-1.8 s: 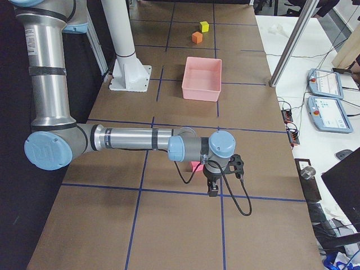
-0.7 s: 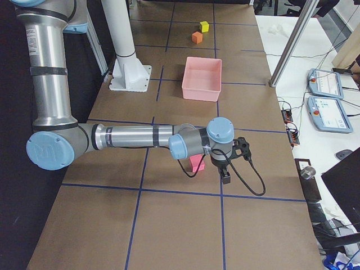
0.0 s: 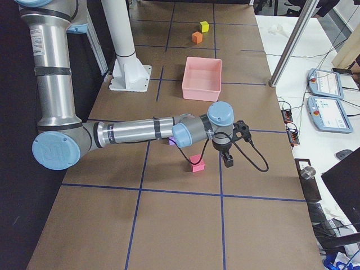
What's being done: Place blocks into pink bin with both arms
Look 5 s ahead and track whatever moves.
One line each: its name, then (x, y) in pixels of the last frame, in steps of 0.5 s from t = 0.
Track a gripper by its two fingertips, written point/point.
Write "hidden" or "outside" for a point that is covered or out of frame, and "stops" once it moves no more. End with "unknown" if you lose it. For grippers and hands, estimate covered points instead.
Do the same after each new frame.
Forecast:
red-pink block: (197, 163) (197, 163) (197, 163) (197, 163) (197, 163) (200, 147) (205, 117) (209, 86) (212, 67) (212, 76) hidden
robot's left gripper: outside outside outside outside outside outside outside outside outside outside (212, 5)/(206, 9)
robot's right gripper: (219, 147)/(227, 164) (214, 137)/(221, 152) (205, 147)/(212, 162) (200, 155)/(206, 169) (195, 158)/(201, 171) (204, 140)/(208, 149) (218, 91)/(219, 100) (216, 65)/(215, 72) (213, 59)/(212, 67) (216, 61)/(218, 70) (222, 79)/(228, 90)

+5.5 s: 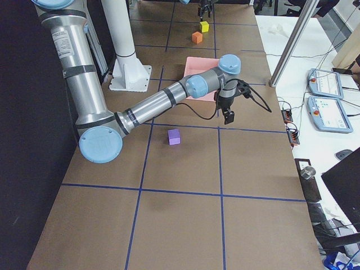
orange block: (197, 38) (197, 38) (197, 38) (197, 38) (197, 38) (205, 34) (209, 38) (211, 48) (210, 61) (209, 71) (209, 71)
robot's left gripper: (207, 18)/(200, 22) (201, 28)/(194, 32) (199, 32)/(192, 35) (198, 35)/(191, 38) (198, 36)/(193, 38) (203, 32)/(200, 34) (212, 31)/(210, 34) (210, 45)/(209, 49) (205, 43)/(204, 50) (206, 29)/(203, 36) (209, 24)/(206, 32)
robot's right gripper: (218, 110)/(226, 124) (215, 118)/(223, 132) (215, 118)/(223, 132) (215, 118)/(223, 133) (213, 120)/(221, 134) (211, 122)/(219, 137) (211, 122)/(219, 137) (212, 121)/(219, 135) (213, 115)/(219, 129) (194, 123)/(198, 137) (177, 125)/(180, 137)

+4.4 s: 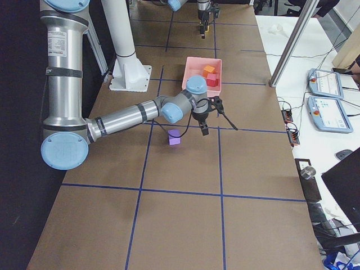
purple block: (174, 137) (174, 137) (174, 137) (175, 134) (181, 122) (198, 93) (201, 82) (195, 83) (190, 83) stops
robot's left gripper: (205, 32)/(202, 39) (208, 25)/(205, 32) (209, 24)/(206, 32) (209, 24)/(206, 31) (211, 21)/(207, 28) (215, 8)/(209, 14) (213, 2)/(208, 7) (210, 2)/(205, 7) (206, 3)/(203, 8) (204, 7)/(206, 12) (203, 16)/(206, 20)
robot's right gripper: (200, 120)/(205, 134) (181, 124)/(183, 137) (173, 128)/(175, 140) (171, 133)/(173, 144) (178, 122)/(179, 131) (198, 92)/(199, 100) (204, 67)/(204, 74) (203, 57)/(202, 67) (209, 58)/(211, 68) (221, 66)/(225, 77) (226, 73)/(231, 84)

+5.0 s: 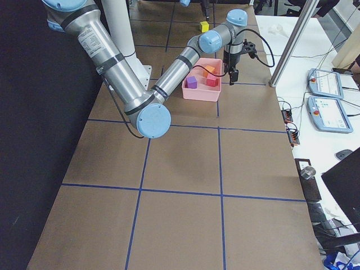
yellow block: (204, 26) (204, 26) (204, 26) (206, 27) (211, 27) (218, 30) (212, 46) (205, 59) (197, 68) (191, 75) (191, 75)
robot's left gripper: (203, 17)/(206, 21) (202, 20)/(204, 25) (200, 25)/(203, 29) (201, 26)/(203, 30) (207, 27)/(209, 30) (216, 26)/(218, 30) (209, 46)/(212, 50) (204, 47)/(205, 55) (216, 21)/(214, 28) outside/(222, 6) outside
robot's right gripper: (226, 73)/(231, 85) (225, 76)/(230, 88) (224, 78)/(229, 90) (223, 79)/(229, 91) (219, 94)/(225, 106) (213, 117)/(220, 132) (203, 135)/(211, 151) (203, 137)/(210, 153) (203, 137)/(208, 154) (196, 149)/(198, 166) (187, 158)/(187, 177)

